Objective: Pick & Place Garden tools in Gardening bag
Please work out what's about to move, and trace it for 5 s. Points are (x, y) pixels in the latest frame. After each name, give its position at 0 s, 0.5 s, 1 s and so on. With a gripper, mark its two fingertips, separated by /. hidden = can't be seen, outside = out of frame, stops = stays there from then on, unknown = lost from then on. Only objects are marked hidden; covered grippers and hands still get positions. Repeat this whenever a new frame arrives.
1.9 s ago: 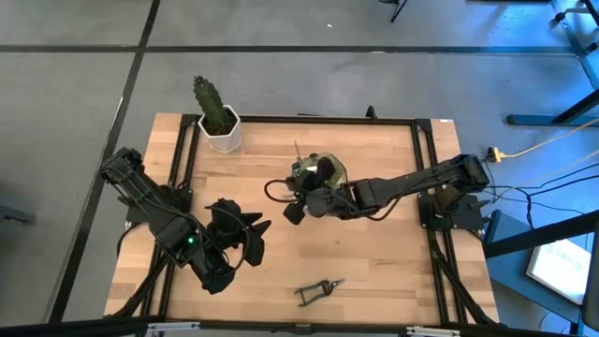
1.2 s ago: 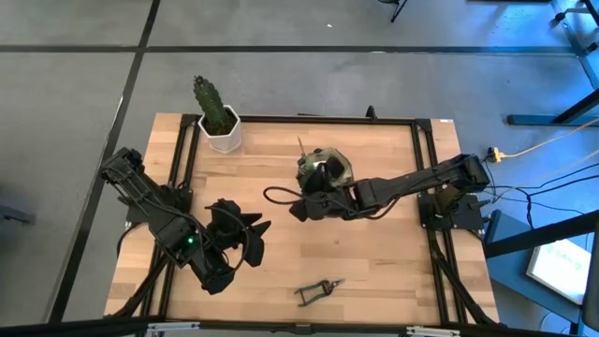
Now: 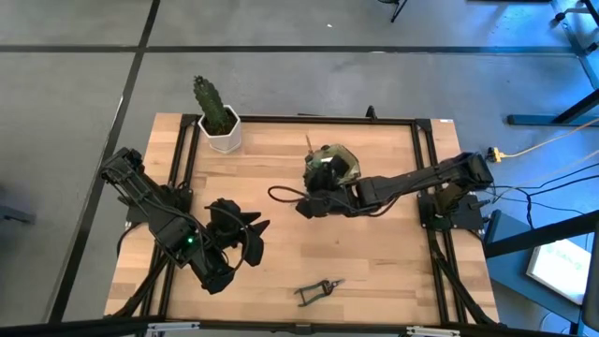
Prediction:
robot's right gripper: (305, 175)/(306, 174) (296, 177)/(297, 177) (298, 173)/(299, 173) (298, 174)/(299, 174) (286, 176)/(286, 176) (297, 171)/(297, 171) (301, 172)/(301, 172) (298, 175)/(299, 175) (299, 174)/(299, 174) (297, 179)/(297, 179) (301, 167)/(301, 166)

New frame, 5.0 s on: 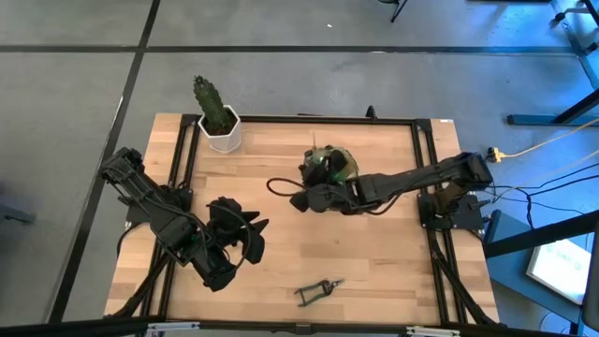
camouflage gardening bag: (329, 172) (329, 171) (329, 171) (329, 171) (329, 171) (329, 171) (329, 171) (329, 171) (329, 171) (332, 169) (341, 163)
green spray bottle: (325, 168) hidden hidden (327, 168) (327, 168) (327, 168) (327, 168) (328, 168) (328, 168) (331, 163) (339, 156)
robot's left gripper: (260, 214)/(268, 221) (260, 211)/(268, 218) (260, 209)/(268, 215) (260, 209)/(268, 216) (260, 209)/(268, 216) (261, 207)/(269, 213) (263, 199)/(272, 204) (266, 191)/(275, 193) (271, 190)/(280, 192) (279, 193)/(287, 195) (285, 199)/(294, 200)
robot's right gripper: (301, 167)/(301, 166) (291, 170)/(291, 170) (319, 148)/(320, 147) (329, 154)/(329, 154) (318, 166)/(318, 166) (318, 165)/(319, 164) (334, 157)/(334, 156) (336, 159)/(336, 158) (339, 162)/(339, 162) (340, 158)/(340, 158) (346, 139)/(347, 138)

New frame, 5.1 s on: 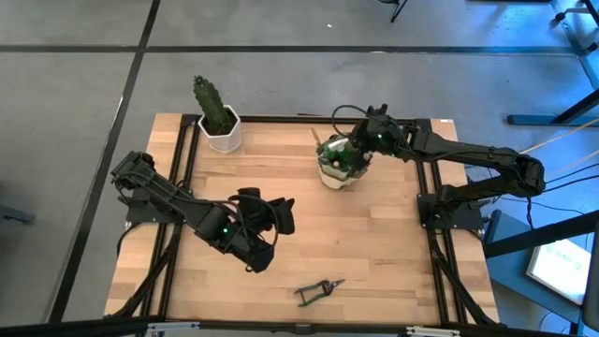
robot's left gripper: (285, 199)/(294, 200) (286, 199)/(294, 200) (287, 199)/(296, 200) (288, 200)/(296, 201) (288, 200)/(296, 201) (288, 199)/(296, 201) (289, 203)/(298, 205) (322, 239)/(330, 245) (310, 270)/(315, 278) (308, 276)/(310, 287) (315, 283)/(315, 294)
robot's right gripper: (348, 136)/(348, 136) (349, 127)/(349, 127) (341, 133)/(342, 133) (338, 136)/(339, 136) (337, 142)/(341, 135) (344, 126)/(349, 120) (345, 140)/(348, 133) (366, 176)/(365, 170) (388, 183)/(388, 177) (394, 177)/(395, 173) (391, 177)/(393, 173)

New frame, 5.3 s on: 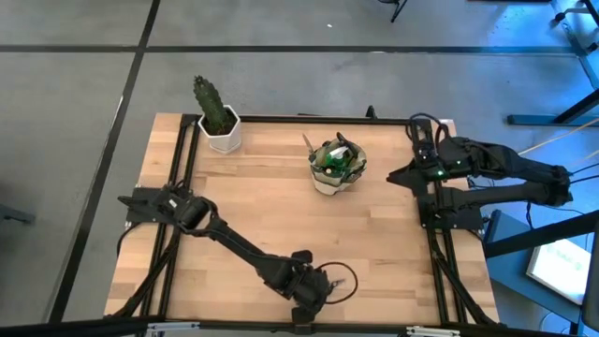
green pruning shears: (318, 291) (318, 291) (318, 294) (320, 242) (322, 200) (322, 195) (323, 190) (327, 189) (328, 184) stops
robot's left gripper: (313, 283)/(313, 295) (307, 283)/(307, 294) (305, 286)/(305, 288) (308, 244)/(308, 246) (306, 203)/(307, 204) (306, 195)/(307, 196) (306, 195)/(307, 196) (311, 195)/(312, 196) (311, 192)/(312, 193) (314, 189)/(315, 190) (312, 195)/(315, 198)
robot's right gripper: (387, 180)/(390, 176) (382, 182)/(385, 177) (379, 183)/(383, 179) (374, 176)/(377, 173) (362, 180)/(363, 177) (348, 179)/(350, 177) (343, 177)/(347, 174) (338, 173)/(342, 171) (334, 174)/(336, 172) (335, 173)/(336, 172) (337, 168)/(337, 168)

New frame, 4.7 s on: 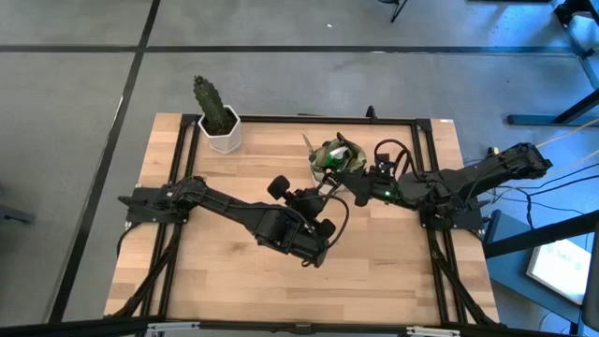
camouflage gardening bag: (337, 167) (337, 167) (337, 167) (337, 167) (337, 167) (338, 165) (342, 160) (344, 154) stops
green spray bottle: (337, 160) (337, 160) (337, 160) (337, 160) (337, 160) (338, 158) (342, 152) (344, 147) stops
green pruning shears: (329, 183) (330, 183) (329, 177) (328, 171) (328, 167) (330, 166) (336, 162) (340, 157) stops
robot's left gripper: (314, 190)/(316, 192) (307, 194)/(310, 197) (295, 196)/(301, 200) (295, 202)/(301, 205) (293, 209)/(299, 213) stops
robot's right gripper: (335, 173)/(335, 173) (340, 166)/(340, 166) (342, 174)/(342, 173) (330, 166)/(330, 165) (321, 162)/(321, 161) (324, 161)/(324, 161) (325, 166)/(326, 166) (331, 157)/(332, 157) stops

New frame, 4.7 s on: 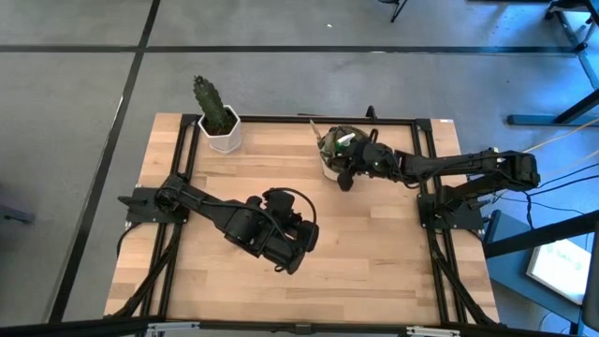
camouflage gardening bag: (344, 154) (345, 152) (345, 150) (346, 148) (348, 146) stops
green pruning shears: (339, 158) (338, 156) (337, 154) (338, 152) (340, 150) stops
robot's left gripper: (293, 211)/(299, 214) (293, 213)/(299, 216) (294, 214)/(300, 217) (294, 217)/(300, 220) (294, 216)/(301, 219) (295, 216)/(301, 219) (296, 216)/(302, 219) (298, 216)/(304, 219) (299, 211)/(305, 214) (301, 200)/(308, 203) (304, 183)/(309, 186)
robot's right gripper: (332, 159)/(333, 158) (333, 158)/(333, 158) (331, 157)/(331, 157) (333, 151)/(334, 150) (330, 153)/(330, 152) (331, 152)/(333, 150) (336, 140)/(340, 137) (348, 125)/(353, 122) (366, 114)/(371, 110) (367, 128)/(370, 124) (369, 152)/(371, 150)

